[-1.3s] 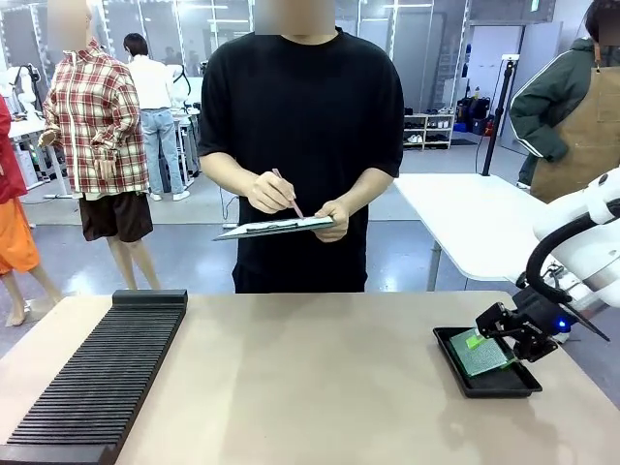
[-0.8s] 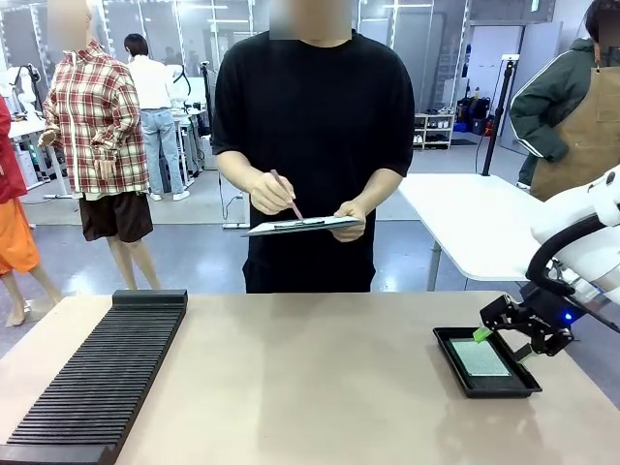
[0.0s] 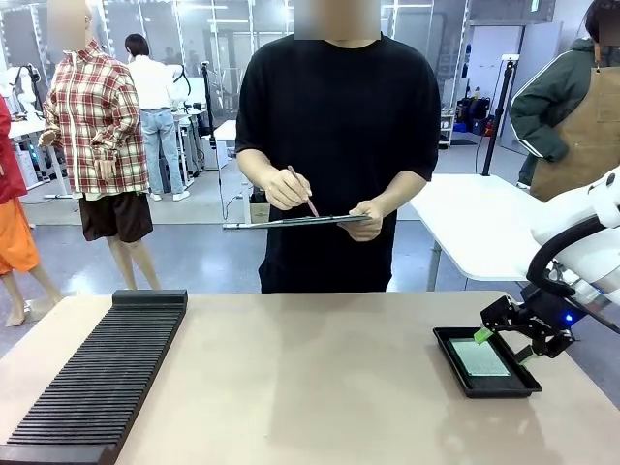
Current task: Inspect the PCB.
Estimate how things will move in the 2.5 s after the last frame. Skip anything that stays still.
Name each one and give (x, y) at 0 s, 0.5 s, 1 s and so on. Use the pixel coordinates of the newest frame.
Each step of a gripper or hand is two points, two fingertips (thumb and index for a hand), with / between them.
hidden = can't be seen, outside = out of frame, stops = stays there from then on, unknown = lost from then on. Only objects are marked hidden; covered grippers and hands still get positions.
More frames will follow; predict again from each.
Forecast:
clipboard with white paper: (308, 221) (331, 232) (314, 236) (302, 234) (295, 226) (304, 224)
pink pen: (303, 191) (302, 199) (263, 204) (247, 211) (250, 203) (260, 201)
human hand on the left: (309, 188)/(307, 199) (308, 193)/(307, 205) (269, 201)/(270, 212) (254, 208)/(254, 217) (257, 199)/(256, 209) (267, 198)/(266, 206)
human hand on the right: (351, 212)/(338, 224) (358, 217)/(353, 234) (342, 220)/(341, 234) (330, 218)/(327, 234) (325, 213)/(317, 228) (333, 214)/(320, 227)
robot's right gripper: (516, 361)/(479, 341) (516, 361)/(479, 341) (543, 329)/(509, 301) (618, 326)/(602, 280) outside outside

